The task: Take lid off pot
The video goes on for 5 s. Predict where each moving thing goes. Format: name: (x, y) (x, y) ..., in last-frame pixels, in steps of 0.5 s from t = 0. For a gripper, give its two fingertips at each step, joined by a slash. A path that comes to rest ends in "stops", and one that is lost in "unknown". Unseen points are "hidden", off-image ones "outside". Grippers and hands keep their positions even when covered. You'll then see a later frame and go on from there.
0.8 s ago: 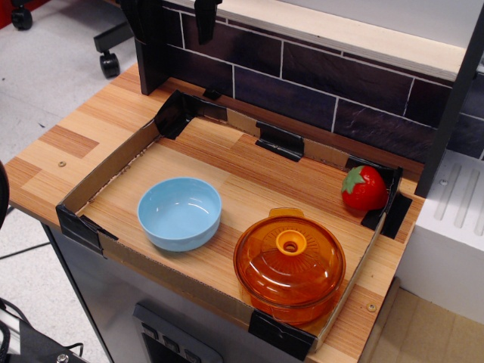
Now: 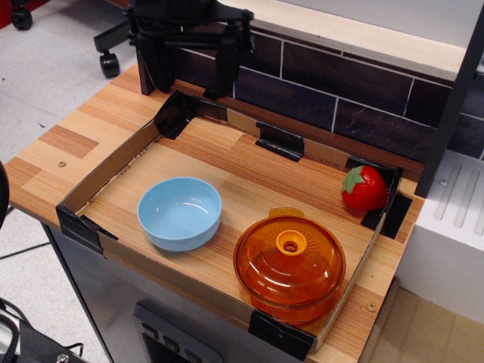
orange transparent lid: (290, 261) (290, 261) (290, 261) (290, 261) (290, 261) (288, 241) (286, 207) (278, 176) (248, 153) (226, 142) (216, 141)
black robot gripper: (163, 91)/(225, 94) (197, 142)/(264, 151) (235, 194)/(305, 208) (256, 231)/(326, 249) (263, 250)/(330, 271) (263, 233)/(321, 250) (261, 199)/(310, 208) (254, 167)/(294, 170) (230, 145)/(264, 147) (210, 136)/(242, 137) (201, 135)/(231, 136)

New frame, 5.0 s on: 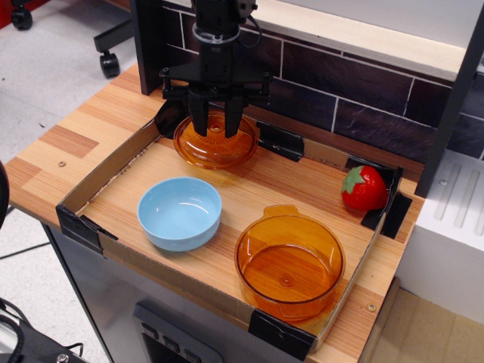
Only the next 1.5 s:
orange transparent lid: (216, 141) (217, 152) stops
black robot gripper: (201, 135)/(231, 136) (187, 138)/(237, 141) stops

